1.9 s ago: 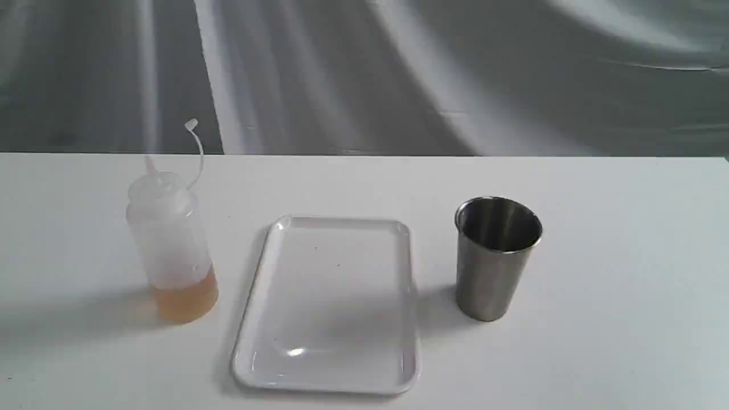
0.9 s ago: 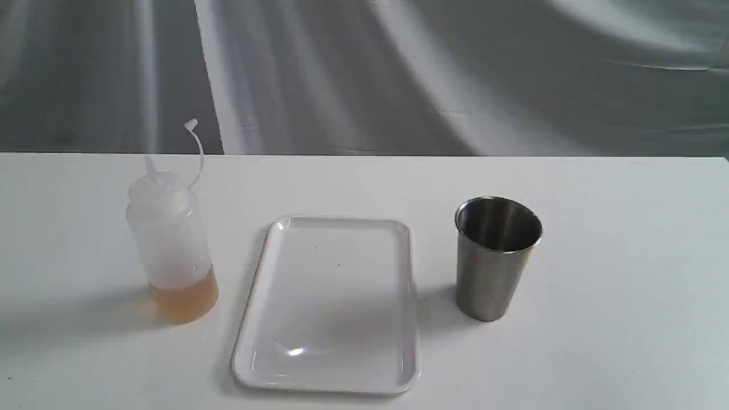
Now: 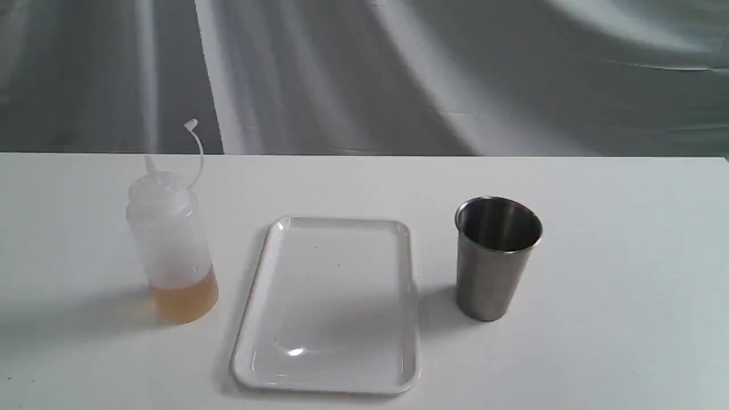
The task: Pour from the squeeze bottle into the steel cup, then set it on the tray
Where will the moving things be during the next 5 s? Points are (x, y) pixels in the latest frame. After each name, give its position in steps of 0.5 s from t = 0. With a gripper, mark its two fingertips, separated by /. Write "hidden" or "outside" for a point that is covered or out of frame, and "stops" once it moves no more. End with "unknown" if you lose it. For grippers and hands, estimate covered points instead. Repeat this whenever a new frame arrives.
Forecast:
robot's right gripper: outside outside outside outside outside outside outside outside (268, 84)/(268, 84) (218, 209)/(218, 209) (166, 282)/(243, 235)

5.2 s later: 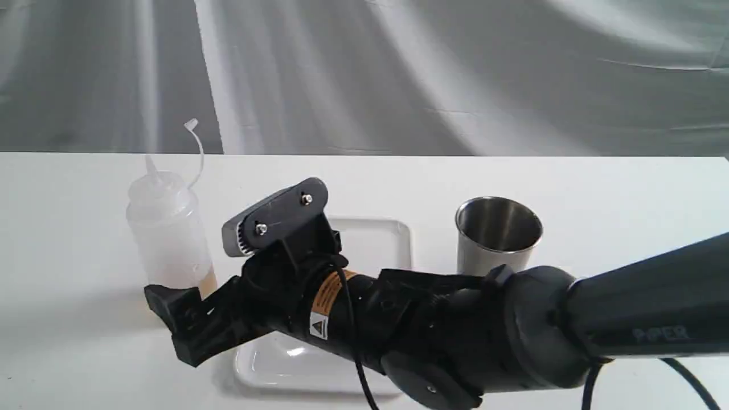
translucent squeeze bottle with amber liquid: (172, 246) (172, 246) (172, 246) (172, 246) (172, 246) (172, 246) (172, 246) (172, 246) (170, 244) (169, 241) (169, 131)
robot's right gripper: (156, 294)/(246, 237) (138, 319)/(220, 248) (146, 301)/(225, 243) (144, 277)/(220, 226) (140, 278)/(215, 226) (127, 267)/(202, 216) (121, 264)/(196, 216) (119, 266)/(193, 217) (116, 262)/(190, 214) (132, 255)/(180, 224) (124, 184)/(176, 152)

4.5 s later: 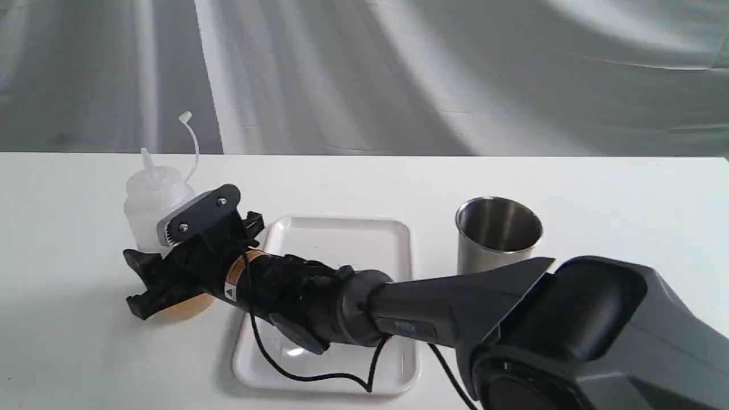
translucent squeeze bottle with amber liquid: (169, 241) (169, 131) (211, 38) (425, 10) (641, 42) (669, 86) (662, 113) (648, 139) (640, 154) (636, 164) (632, 176)
robot's right gripper: (132, 255)/(180, 224) (124, 184)/(176, 152) outside outside (587, 31)/outside (653, 70)/outside (627, 131)/(699, 89) (609, 167)/(668, 123) (625, 174)/(668, 117) (632, 201)/(653, 139) (636, 205)/(635, 142)

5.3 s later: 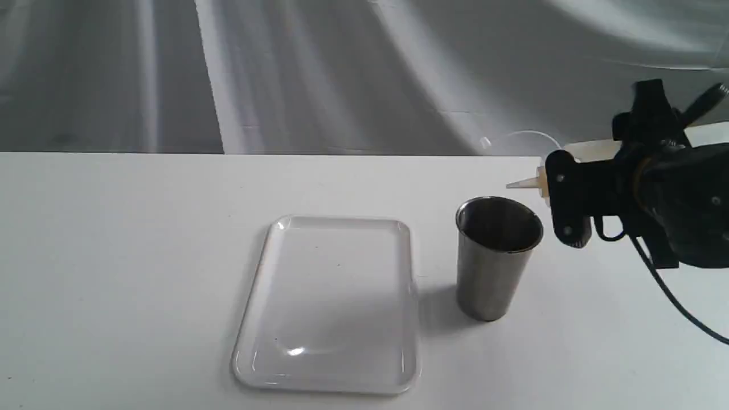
translucent squeeze bottle with amber liquid: (632, 172) (633, 154) (632, 150) (628, 137) (626, 137) (624, 137) (620, 159) (626, 168) (622, 115) (614, 48) (559, 34)
robot's right gripper: (638, 189)/(632, 126) (644, 173)/(624, 113) (638, 173)/(611, 116) (634, 154)/(601, 100) (631, 154)/(597, 101) (628, 156)/(600, 99) (618, 181)/(607, 120) (624, 196)/(635, 133) (607, 156)/(662, 108) (554, 43)/(625, 11) outside

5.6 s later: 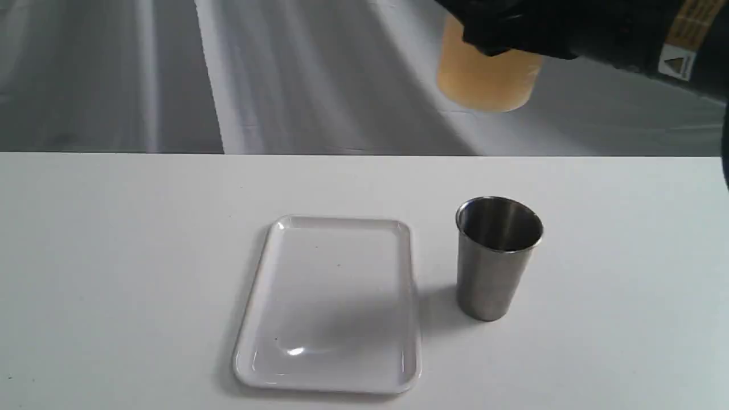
translucent squeeze bottle with amber liquid: (493, 18) (395, 93) (353, 154) (337, 191) (330, 218) (322, 239) (308, 234) (306, 246) (308, 254) stops
robot's right gripper: outside (328, 106)/(384, 85) (301, 171)/(349, 145) (287, 214)/(328, 176) (283, 241)/(321, 200) (280, 265)/(317, 222) (264, 259)/(300, 215) (267, 265)/(305, 227) (269, 272)/(307, 236) stops

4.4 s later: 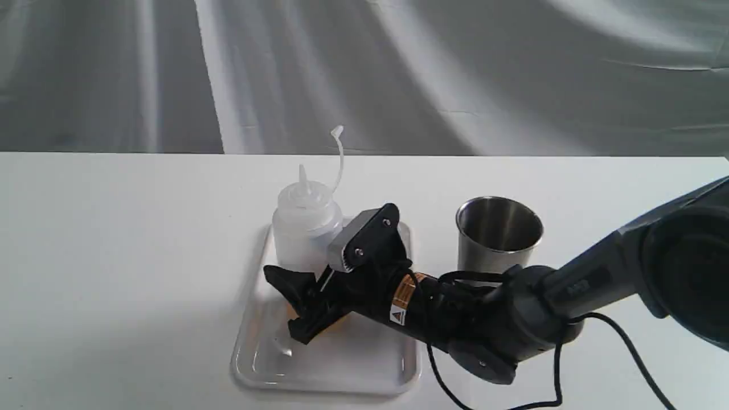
robot's right gripper: (269, 272)/(307, 237) (270, 274)/(308, 238) (263, 282)/(316, 236) (261, 285)/(321, 240) (267, 302)/(328, 252) (281, 312)/(345, 259) (296, 325)/(360, 265) (319, 331)/(385, 260) (347, 281)/(405, 219) (441, 193)/(441, 193) (544, 81)/(544, 81)

